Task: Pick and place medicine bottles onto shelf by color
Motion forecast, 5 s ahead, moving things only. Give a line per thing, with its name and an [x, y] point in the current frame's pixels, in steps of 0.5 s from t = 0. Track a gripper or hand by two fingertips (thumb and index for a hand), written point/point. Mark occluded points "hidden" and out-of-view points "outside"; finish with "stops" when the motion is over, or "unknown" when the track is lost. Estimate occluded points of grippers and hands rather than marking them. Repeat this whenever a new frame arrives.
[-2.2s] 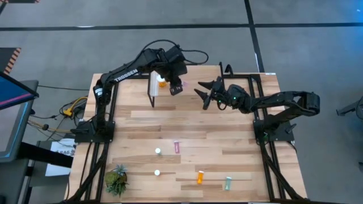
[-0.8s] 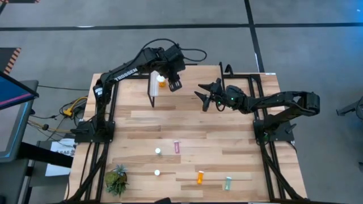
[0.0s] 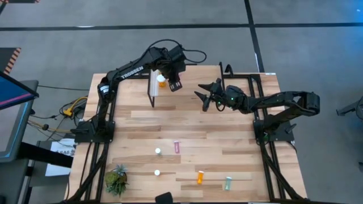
robot's left gripper: [175, 78]/[177, 81] [177, 78]/[178, 81] [176, 77]/[178, 81] [176, 75]/[178, 81] [174, 75]/[176, 81] [172, 108]/[172, 118] [168, 124]/[167, 132] [170, 124]/[168, 132] [161, 123]/[162, 130] stops
robot's right gripper: [194, 92]/[198, 85] [194, 92]/[198, 85] [194, 92]/[198, 85] [194, 93]/[198, 86] [194, 94]/[198, 88] [193, 97]/[197, 90] [192, 100]/[195, 93] [191, 100]/[194, 93] [190, 113]/[192, 106] [191, 124]/[193, 117] [191, 133]/[194, 126]

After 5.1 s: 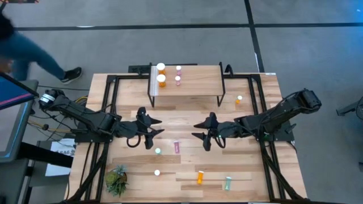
human hand: outside [88, 17]/[85, 20] [111, 15]/[108, 18] outside outside outside outside outside outside outside outside
robot's right gripper: [192, 134]/[194, 127] [192, 137]/[194, 129] [182, 144]/[185, 136] [177, 155]/[180, 147] [175, 149]/[180, 143] [175, 149]/[180, 142] [175, 150]/[179, 143] [179, 150]/[183, 144] stops

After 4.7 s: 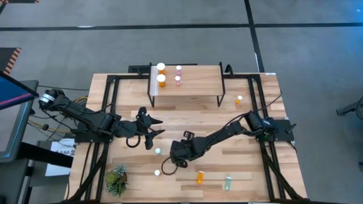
pink medicine bottle: hidden hidden [182, 130] [179, 126] [179, 126] [179, 127] [179, 127] [178, 127] [178, 127] [177, 127] [176, 125]
robot's left gripper: [163, 122]/[165, 130] [164, 123]/[165, 130] [168, 117]/[170, 125] [170, 116]/[170, 123] [175, 120]/[174, 128] [173, 119]/[173, 127] [176, 121]/[175, 129] [175, 124]/[175, 130] stops
robot's right gripper: [180, 151]/[181, 146] [182, 146]/[183, 141] [181, 134]/[182, 129] [177, 129]/[179, 124] [177, 129]/[179, 124] [177, 129]/[178, 125] [177, 130]/[178, 125] stops

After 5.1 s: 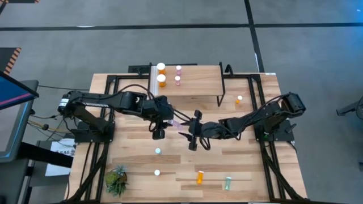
pink medicine bottle: [175, 124] [171, 102] hidden [178, 88] [178, 88] hidden [181, 101] [181, 107] stops
robot's left gripper: [172, 119]/[172, 124] [169, 98]/[170, 102] [175, 87]/[175, 91] [175, 85]/[175, 90] [174, 86]/[174, 90] [173, 90]/[173, 94] [180, 102]/[179, 106] [179, 107]/[178, 111] [177, 106]/[177, 111] [180, 108]/[179, 112] [184, 108]/[183, 112]
robot's right gripper: [178, 132]/[180, 124] [184, 128]/[187, 119] [188, 132]/[191, 123] [189, 134]/[191, 125] [189, 134]/[191, 125] [186, 117]/[191, 109] [185, 112]/[189, 104] stops

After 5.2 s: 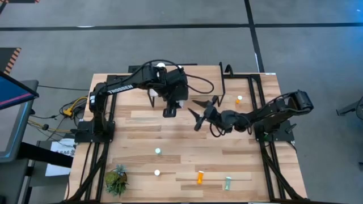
pink medicine bottle: [180, 104] [178, 84] [178, 86] stops
robot's left gripper: [181, 102]/[180, 107] [177, 82]/[178, 87] [177, 84]/[178, 88] [179, 84]/[180, 88] [178, 85]/[179, 89] [178, 84]/[179, 89] [173, 84]/[174, 90] [173, 86]/[173, 93] [174, 116]/[172, 125] [171, 123]/[170, 131] [173, 126]/[172, 134]
robot's right gripper: [188, 108]/[193, 100] [197, 108]/[203, 101] [198, 109]/[204, 101] [198, 109]/[204, 101] [198, 109]/[204, 101] [198, 109]/[204, 101] [198, 110]/[204, 102] [198, 113]/[204, 106] [199, 115]/[205, 107] [207, 116]/[212, 107] [202, 135]/[204, 126]

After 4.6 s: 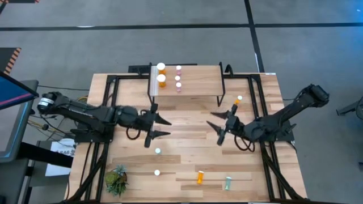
robot's left gripper: [172, 124]/[171, 132] [174, 128]/[174, 135] [176, 130]/[176, 137] [164, 134]/[164, 141] [152, 145]/[152, 152] [148, 145]/[148, 152] [151, 145]/[151, 151] [154, 147]/[154, 154] [156, 147]/[156, 153] [157, 149]/[157, 155] [157, 149]/[157, 156]
robot's right gripper: [207, 121]/[211, 112] [200, 134]/[203, 126] [195, 133]/[197, 125] [190, 135]/[192, 126] stops

